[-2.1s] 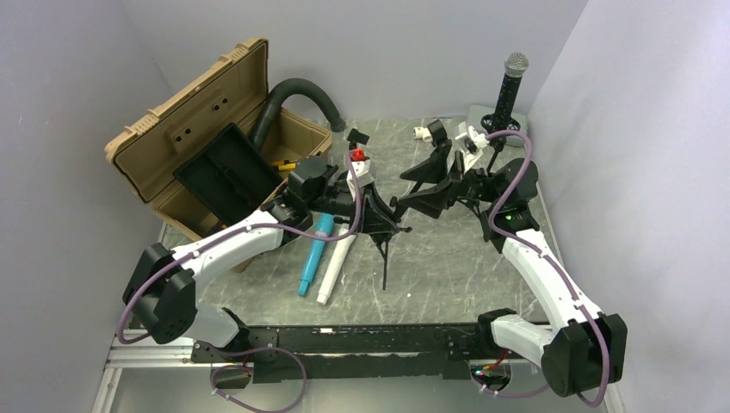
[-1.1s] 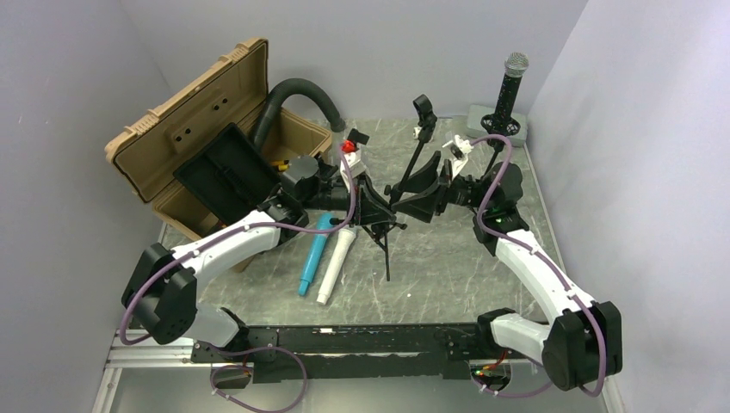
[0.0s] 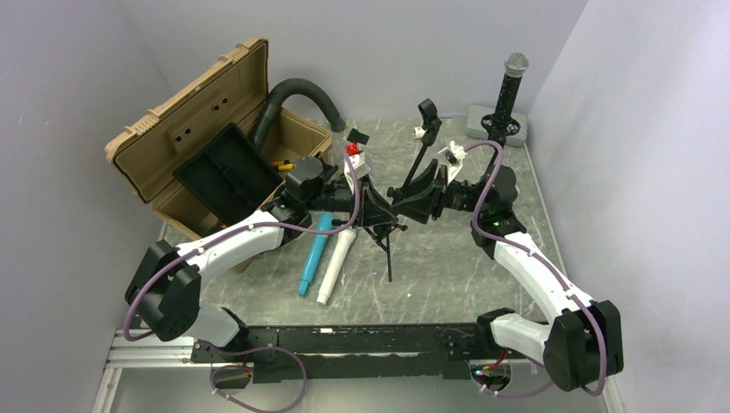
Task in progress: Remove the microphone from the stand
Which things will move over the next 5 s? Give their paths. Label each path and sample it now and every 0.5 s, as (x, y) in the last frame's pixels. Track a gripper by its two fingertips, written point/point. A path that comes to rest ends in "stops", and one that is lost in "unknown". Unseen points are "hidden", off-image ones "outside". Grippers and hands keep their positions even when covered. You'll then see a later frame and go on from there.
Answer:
black tripod stand with clip: (398, 192) (398, 193) (400, 194) (399, 199) (398, 204) (398, 205) (398, 206) (399, 207) (400, 207) (401, 203) (402, 201)
robot's left gripper: (398, 215)/(398, 218) (397, 215)/(397, 218) (392, 206)/(394, 234) (389, 176)/(389, 210) (393, 190)/(391, 211) (394, 201)/(393, 209) (395, 205)/(393, 216) (396, 208)/(395, 215) (397, 208)/(397, 213) (389, 180)/(391, 208) (395, 185)/(395, 207)
robot's right gripper: (390, 206)/(391, 193) (390, 204)/(391, 200) (392, 206)/(393, 202) (391, 217)/(391, 212) (392, 218)/(392, 214) (392, 218)/(392, 214) (392, 218)/(392, 214) (394, 218)/(394, 213) (397, 214)/(398, 209) stops

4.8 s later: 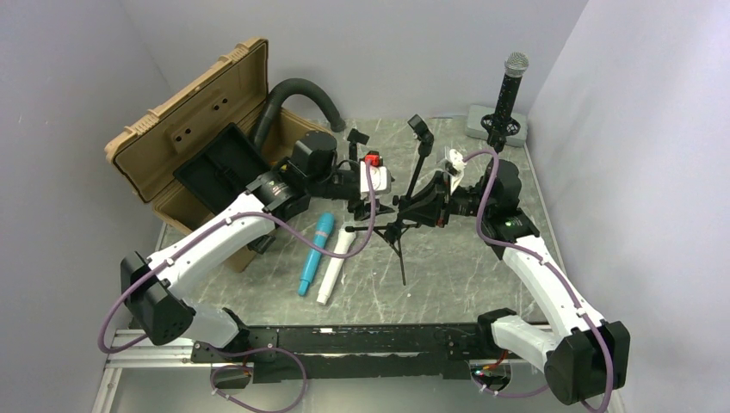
black tripod stand with clip: (401, 201) (402, 200) (404, 204) (403, 210) (403, 209) (402, 208) (401, 209) (401, 206) (402, 187) (399, 173) (399, 165)
robot's left gripper: (394, 182)/(394, 210) (398, 193)/(398, 206) (400, 203)/(401, 210) (399, 209)/(400, 227) (391, 178)/(394, 212) (400, 197)/(400, 202) (400, 202)/(400, 202) (381, 186)/(387, 213) (349, 177)/(360, 210) (343, 181)/(355, 212) (341, 184)/(353, 216)
robot's right gripper: (398, 212)/(399, 207) (398, 211)/(399, 206) (399, 213)/(400, 208) (400, 214)/(401, 209) (400, 213)/(400, 208) (400, 211)/(401, 206) (401, 212)/(402, 207) (402, 206)/(403, 201) (401, 182)/(403, 178) (395, 167)/(398, 163) (396, 162)/(400, 159)

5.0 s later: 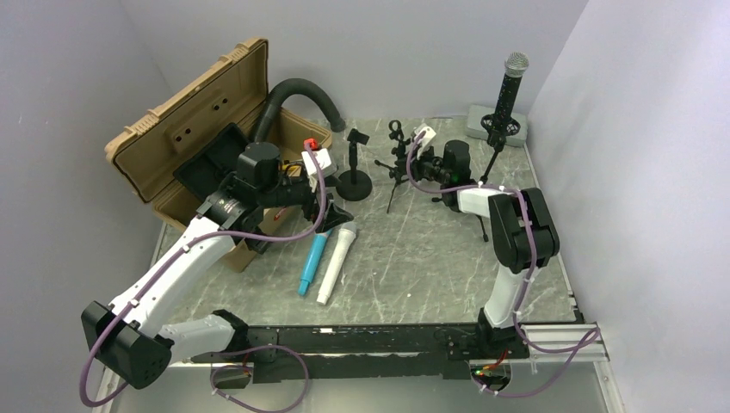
black tripod stand with shock mount: (486, 172) (486, 172) (486, 172) (486, 172) (486, 172) (486, 172) (486, 172) (486, 172) (484, 174) (470, 191) (441, 204)
black microphone with silver head: (509, 95) (509, 95) (509, 95) (509, 95) (509, 95) (509, 95) (509, 95) (509, 95) (506, 97) (480, 113) (432, 131)
robot's left gripper: (341, 184)/(353, 216) (342, 185)/(353, 217) (333, 178)/(349, 209) (317, 170)/(338, 202) (313, 171)/(335, 202) (315, 173)/(336, 204) (317, 175)/(338, 206) (318, 176)/(339, 206) (318, 177)/(339, 207) (322, 179)/(341, 209) (337, 174)/(353, 205)
robot's right gripper: (397, 161)/(400, 158) (392, 166)/(412, 148) (398, 162)/(421, 139) (407, 177)/(431, 150) (459, 149)/(499, 140) (482, 152)/(519, 153) (486, 156)/(512, 156) (486, 152)/(502, 153) (488, 155)/(491, 155) (474, 172)/(477, 171) (439, 189)/(441, 187)

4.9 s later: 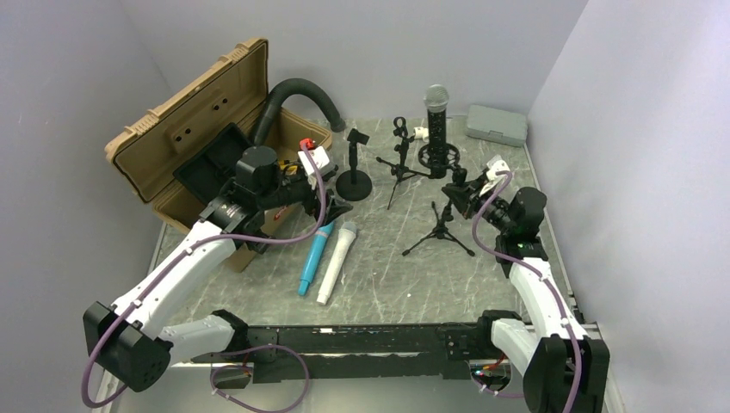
black tripod stand with shock mount: (444, 202) (419, 219) (409, 226) stops
black microphone with silver head: (437, 129) (392, 153) (373, 164) (373, 164) (374, 162) (373, 158) (375, 151) (368, 141) (344, 120) (343, 127) (346, 128)
robot's left gripper: (337, 175)/(352, 206) (348, 160)/(361, 194) (368, 145)/(378, 178) (383, 156)/(385, 167) (380, 151)/(386, 159) (379, 149)/(386, 156) (386, 141)/(388, 155) (378, 131)/(383, 145) (354, 107)/(362, 123) (351, 115)/(359, 129) (353, 118)/(361, 133)
robot's right gripper: (443, 187)/(445, 185) (403, 208)/(404, 205) (401, 213)/(401, 210) (402, 213)/(402, 210) (407, 211)/(408, 208) (407, 210)/(408, 207) (409, 211)/(409, 208) (410, 210)/(411, 207) (412, 216)/(417, 203) (417, 225)/(431, 198) (425, 207)/(440, 173)

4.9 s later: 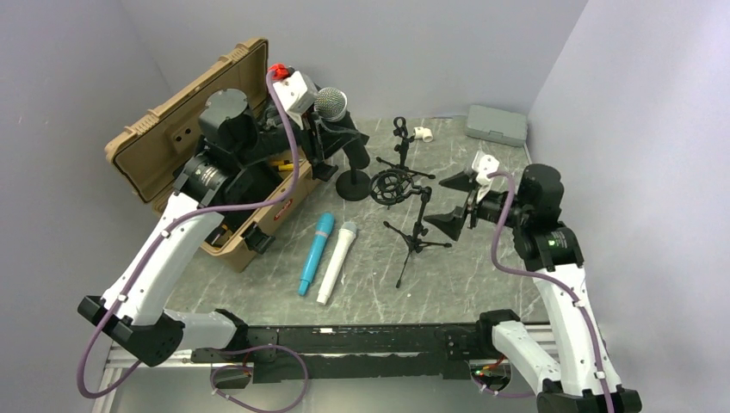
black microphone with silver head: (342, 128) (359, 128) (369, 128) (360, 136) (333, 156) (343, 222) (359, 239) (372, 255) (373, 262) (379, 264) (380, 266)
robot's left gripper: (350, 116)/(359, 131) (371, 118)/(376, 132) (382, 120)/(386, 131) (378, 130)/(383, 142) (337, 145)/(345, 158) (348, 211)/(354, 216) (365, 233)/(372, 235) (379, 248)/(386, 249) (378, 254)/(385, 254) (372, 255)/(384, 256) (370, 255)/(384, 256)
robot's right gripper: (424, 215)/(439, 182) (399, 171)/(407, 139) (377, 172)/(380, 138) (374, 182)/(377, 150) (402, 196)/(414, 160) (422, 203)/(440, 170) (425, 201)/(445, 169) stops

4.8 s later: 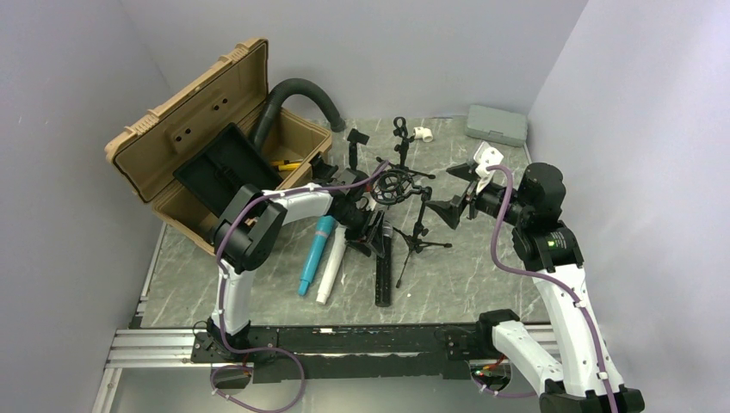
black tripod stand with shock mount: (411, 224) (401, 223) (392, 221) (388, 217) (393, 214) (401, 207) (406, 196) (393, 180) (383, 187) stops
black microphone with silver head: (383, 266) (374, 266) (366, 266) stops
robot's left gripper: (370, 256)/(383, 257) (372, 234)/(386, 240) (352, 218)/(368, 226) (353, 219)/(369, 227) (354, 222)/(369, 229) (346, 209)/(364, 217) (330, 186)/(347, 201) (367, 171)/(374, 205) (391, 190)/(392, 217) (397, 217)/(396, 221) (398, 215)/(398, 219)
robot's right gripper: (427, 201)/(447, 170) (424, 210)/(442, 181) (411, 220)/(423, 194) (394, 216)/(402, 191) (393, 200)/(394, 196) (407, 188)/(409, 185) (410, 177)/(412, 174) (400, 158)/(401, 155) (396, 163)/(396, 160) (398, 165)/(398, 162) (400, 182)/(405, 154)

